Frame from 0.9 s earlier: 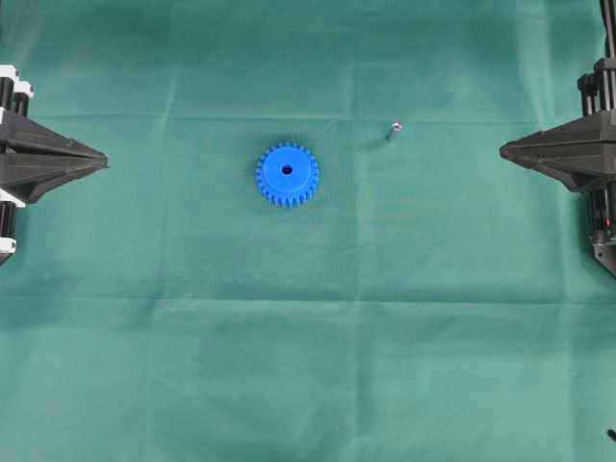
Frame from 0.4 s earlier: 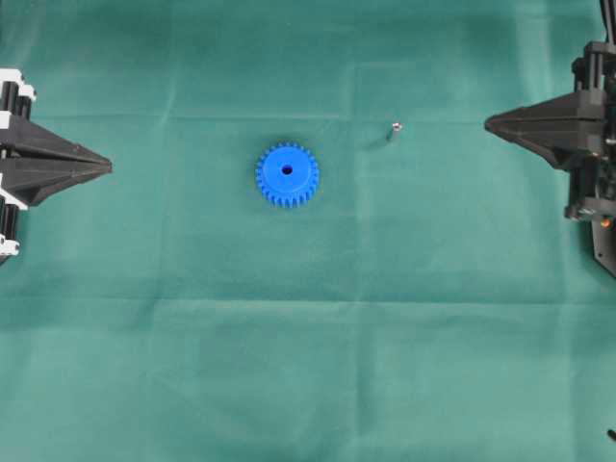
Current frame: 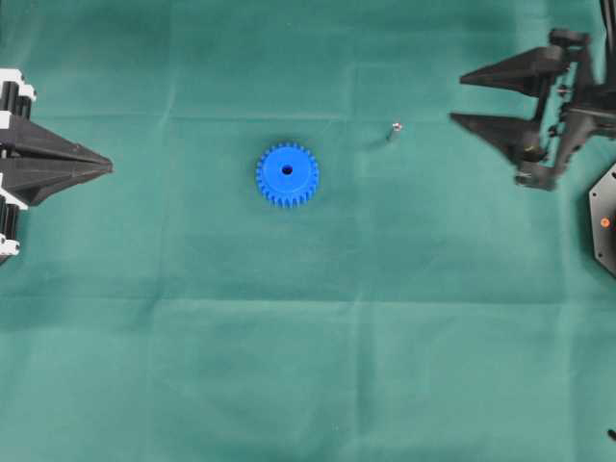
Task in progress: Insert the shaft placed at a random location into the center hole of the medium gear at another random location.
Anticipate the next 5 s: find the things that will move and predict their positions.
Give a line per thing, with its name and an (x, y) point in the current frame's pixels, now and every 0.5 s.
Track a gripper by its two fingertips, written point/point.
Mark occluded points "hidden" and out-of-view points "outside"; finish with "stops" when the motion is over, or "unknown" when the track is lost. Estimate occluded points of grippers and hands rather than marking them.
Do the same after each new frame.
small metal shaft: (395, 132) (395, 132) (395, 132) (395, 131) (394, 129) (393, 125) (391, 121) (370, 125) (317, 141) (284, 152) (284, 156)
right gripper: (460, 80)/(449, 115) (423, 92)/(408, 131) (407, 97)/(392, 134) (401, 103)/(388, 135) (395, 115)/(391, 125) (394, 110)/(390, 121) (393, 106)/(389, 117) (371, 110)/(368, 122) (316, 128)/(314, 140) (281, 140)/(279, 152) (280, 144)/(278, 156)

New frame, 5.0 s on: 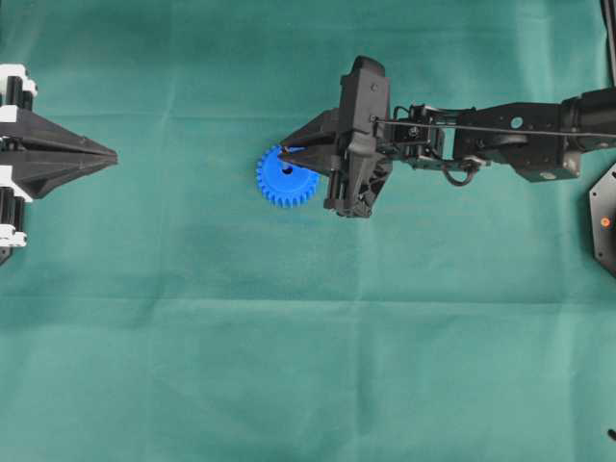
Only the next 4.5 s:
small metal shaft: (284, 156) (286, 161) (287, 166) stops
right gripper: (280, 143)/(278, 156) (283, 148)/(280, 161) (284, 156)/(281, 168) (282, 160)/(279, 171) (282, 160)/(279, 171) (283, 153)/(276, 195) (282, 140)/(274, 187) (302, 137)/(295, 185) (324, 135)/(316, 184) (343, 134)/(336, 183)

